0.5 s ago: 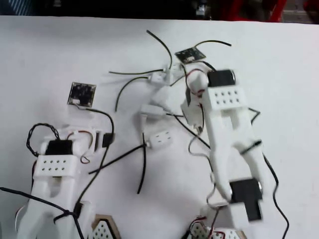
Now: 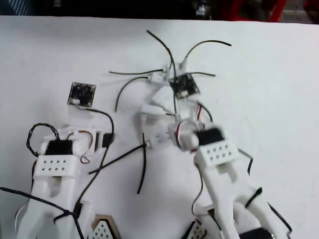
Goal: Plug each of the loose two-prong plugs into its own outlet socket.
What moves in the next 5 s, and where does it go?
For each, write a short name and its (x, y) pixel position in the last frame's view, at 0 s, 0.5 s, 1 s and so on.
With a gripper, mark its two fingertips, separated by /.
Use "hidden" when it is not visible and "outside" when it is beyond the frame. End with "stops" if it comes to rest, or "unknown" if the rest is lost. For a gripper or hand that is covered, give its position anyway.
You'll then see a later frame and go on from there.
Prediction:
white plug with black cord: (177, 120) (169, 117) (160, 113) (157, 122) (155, 134) (160, 133) (165, 133) (166, 131) (167, 129) stops
left gripper: (113, 136)/(111, 140) (114, 124)/(112, 129) (115, 112)/(114, 117) (135, 112)/(133, 116) (159, 114)/(157, 118) (138, 118)/(136, 122) (110, 122)/(108, 126) (110, 123)/(108, 128) (110, 125)/(108, 129) stops
right gripper: (174, 121)/(181, 119) (165, 117)/(172, 115) (156, 113)/(164, 110) (152, 120)/(160, 117) (149, 130)/(157, 126) (154, 131)/(162, 127) (160, 133)/(167, 129) (162, 132)/(169, 128) (163, 131)/(170, 127) stops

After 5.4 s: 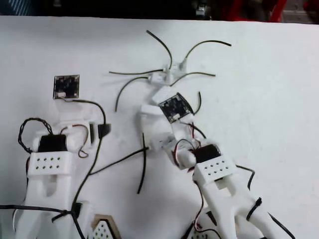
white plug with black cord: (170, 133) (168, 132) (166, 128) (164, 121) (163, 117) stops
white outlet socket with black cord: (162, 143) (161, 141) (159, 138) (158, 132) (158, 129) stops
left gripper: (110, 126)/(109, 130) (110, 126)/(109, 130) (110, 126)/(109, 130) (110, 126)/(109, 130) (101, 124)/(99, 127) (80, 117)/(76, 119) (72, 123)/(67, 125) (84, 150)/(80, 150) (86, 155)/(82, 155) (87, 160)/(83, 160) (87, 160)/(83, 160)
right gripper: (166, 135)/(173, 131) (164, 133)/(171, 130) (163, 130)/(170, 126) (160, 123)/(169, 119) (165, 122)/(174, 117) (176, 127)/(184, 124) (183, 135)/(189, 134) (183, 148)/(189, 147) (184, 156)/(190, 154) (186, 166)/(191, 165) (186, 166)/(191, 165)

